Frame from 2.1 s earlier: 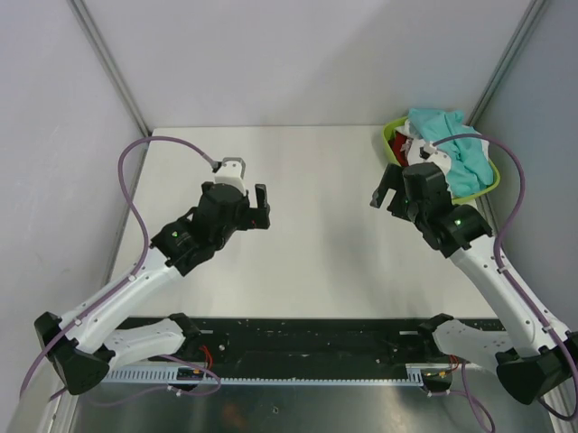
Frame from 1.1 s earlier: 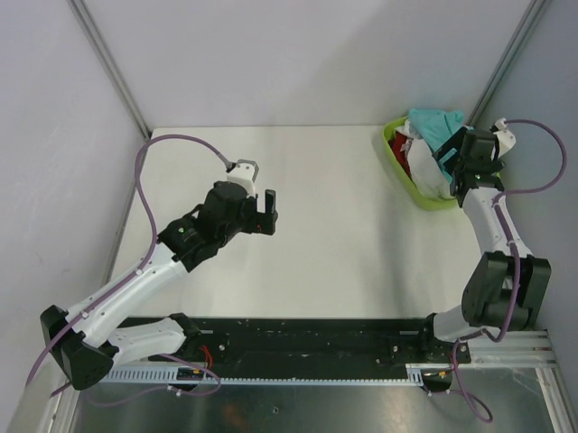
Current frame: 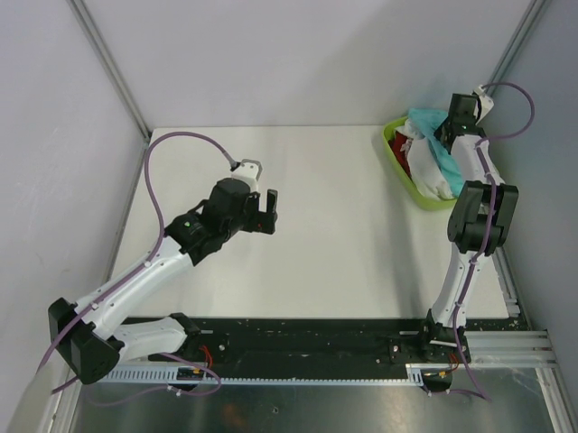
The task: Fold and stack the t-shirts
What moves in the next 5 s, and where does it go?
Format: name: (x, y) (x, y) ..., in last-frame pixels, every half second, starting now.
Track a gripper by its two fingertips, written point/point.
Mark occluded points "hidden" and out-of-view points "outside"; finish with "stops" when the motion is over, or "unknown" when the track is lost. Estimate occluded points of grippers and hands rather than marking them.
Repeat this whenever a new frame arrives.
teal t-shirt: (453, 152) (458, 137) (446, 113) (398, 138) (351, 210) (340, 227) (340, 227) (336, 226) (308, 216) (303, 219) (301, 218)
robot's left gripper: (243, 208)/(275, 215) (243, 208)/(275, 215) (243, 208)/(275, 214) (240, 208)/(272, 214) (247, 221)/(277, 227) (293, 256)/(317, 264) (317, 266)/(336, 271) (327, 267)/(327, 267) (257, 222)/(257, 222) (247, 225)/(247, 225) (246, 225)/(246, 225)
robot's right gripper: (446, 136)/(446, 136) (478, 92)/(478, 92) (495, 39)/(495, 39) (402, 90)/(402, 90) (355, 183)/(380, 190) (380, 226)/(397, 234) (372, 246)/(389, 253) (376, 242)/(393, 249) (373, 240)/(390, 248) (360, 246)/(378, 253) (357, 255)/(365, 257)

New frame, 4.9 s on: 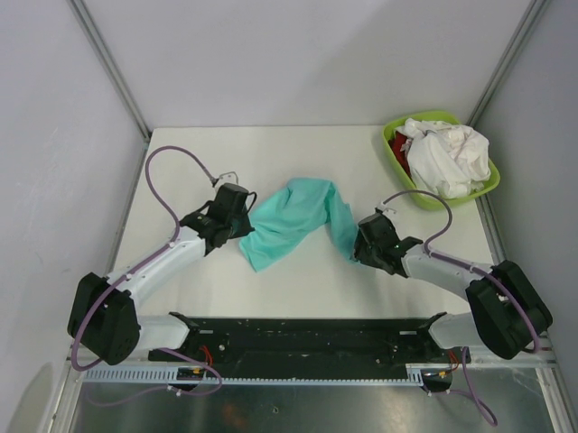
teal t-shirt: (303, 219) (293, 208) stops
robot's left gripper: (246, 225)/(246, 225) (229, 200)/(229, 200) (203, 184)/(203, 184) (208, 181)/(208, 181) (234, 198)/(234, 198) (234, 201)/(234, 201) (233, 203)/(233, 203) (233, 203)/(233, 203) (233, 206)/(233, 206) stops
robot's right gripper: (354, 254)/(368, 259) (390, 200)/(390, 200) (420, 176)/(420, 176) (399, 156)/(399, 156) (355, 152)/(373, 157) (302, 207)/(316, 207) (278, 237)/(291, 237) (273, 245)/(286, 245) (268, 238)/(280, 238) (270, 246)/(282, 245) (273, 241)/(273, 241)

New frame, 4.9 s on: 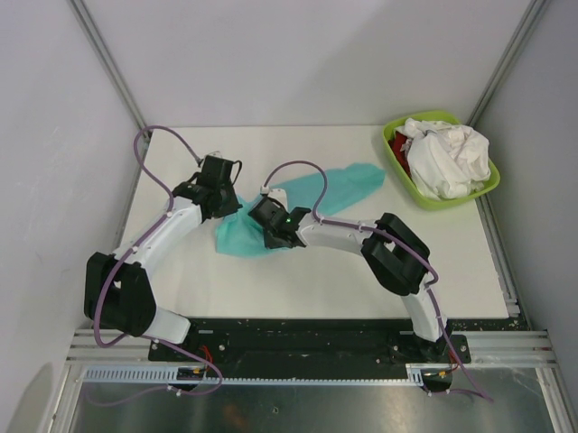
teal t-shirt: (293, 207) (293, 207) (293, 209) (302, 212) (312, 214) (318, 216) (321, 215) (328, 215) (332, 217) (325, 206) (298, 171)
robot's left gripper: (233, 209)/(233, 209) (233, 210)/(233, 210) (233, 210)/(233, 210) (234, 211)/(234, 211) (255, 209)/(264, 208) (249, 235)/(259, 233) (249, 242)/(261, 239) (247, 244)/(256, 242) (248, 250)/(257, 248) (257, 246)/(257, 246) (215, 141)/(215, 141)
robot's right gripper: (272, 242)/(273, 242) (267, 241)/(277, 239) (271, 242)/(272, 242) (276, 225)/(276, 225) (340, 188)/(340, 188) (368, 201)/(368, 201) (369, 204)/(369, 204) (389, 222)/(389, 222) (390, 226)/(390, 226) (385, 224)/(385, 224) (389, 133)/(389, 133)

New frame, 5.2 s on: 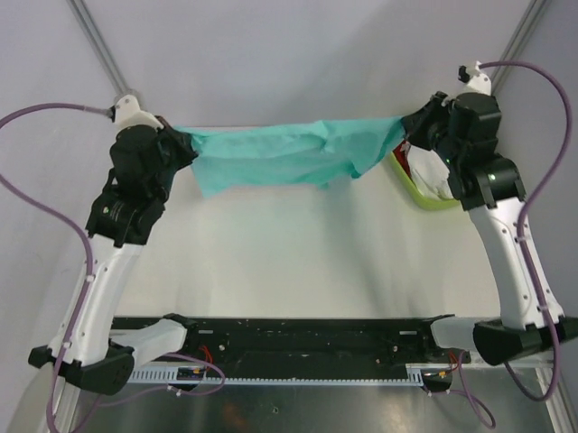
teal t-shirt: (285, 154) (297, 170) (287, 120) (300, 166) (303, 183) (303, 183) (303, 186) (303, 190) (303, 191) (297, 197) (289, 211)
robot's left gripper: (188, 134)/(188, 134) (194, 97)/(194, 97) (168, 62)/(168, 62) (198, 212)/(209, 207) (196, 221)/(212, 212) (196, 218)/(212, 210) (196, 222)/(208, 216) (201, 229)/(209, 224) (202, 236)/(210, 231) (202, 234)/(202, 234) (177, 251)/(177, 251)
robot's right gripper: (406, 119)/(406, 119) (398, 98)/(398, 98) (403, 63)/(403, 63) (366, 214)/(378, 221) (358, 239)/(374, 245) (345, 262)/(361, 264) (356, 266)/(356, 266) (366, 271)/(366, 271) (368, 270)/(368, 270) (366, 272)/(366, 272) (355, 302)/(355, 302)

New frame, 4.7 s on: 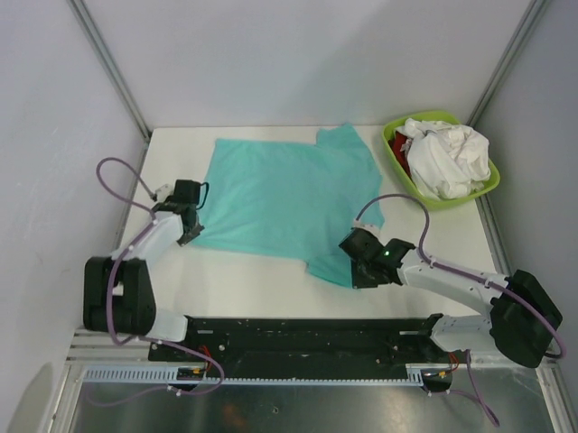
teal t-shirt: (293, 203) (286, 218) (285, 210) (284, 204) stops
robot's left gripper: (186, 239)/(186, 239) (175, 255)/(175, 255) (189, 221)/(189, 221) (193, 214)/(193, 214) (189, 213)/(189, 213) (188, 215)/(188, 215) (188, 217)/(188, 217) (177, 217)/(195, 207) stops
robot's right gripper: (358, 284)/(358, 284) (361, 295)/(361, 295) (357, 233)/(357, 233) (356, 217)/(356, 217) (355, 215)/(355, 215) (355, 213)/(355, 213) (354, 211)/(354, 211) (342, 210)/(353, 210) (330, 233)/(333, 232) (328, 222)/(335, 221) (313, 206)/(332, 204)

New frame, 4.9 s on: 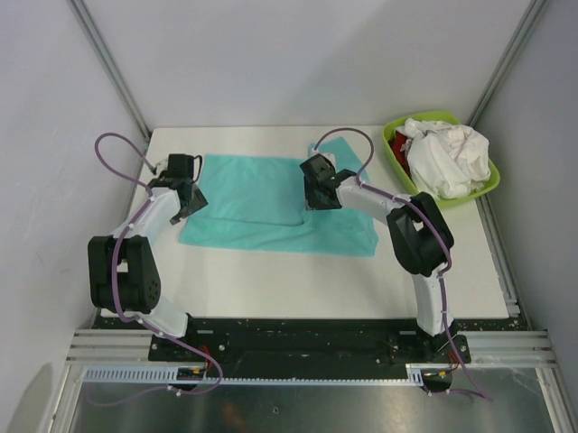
teal t-shirt: (284, 202) (284, 202) (284, 202) (284, 202) (284, 202) (284, 202) (284, 202) (284, 202) (284, 203) (284, 217) (283, 234)
robot's left gripper: (179, 219)/(197, 208) (185, 223)/(202, 212) (185, 230)/(202, 219) (184, 234)/(201, 222) (172, 244)/(186, 232) (175, 249)/(185, 240) (179, 245)/(185, 240) (177, 240)/(185, 231) (181, 241)/(185, 238) (178, 250)/(178, 250) (170, 275)/(176, 267)
robot's right gripper: (314, 207)/(330, 206) (326, 206)/(347, 206) (356, 232)/(371, 235) (365, 250)/(378, 253) (367, 252)/(374, 254) (367, 252)/(374, 255) (366, 252)/(374, 254) (368, 252)/(373, 254) (369, 253)/(371, 254) (375, 266)/(375, 266) (374, 292)/(384, 297)

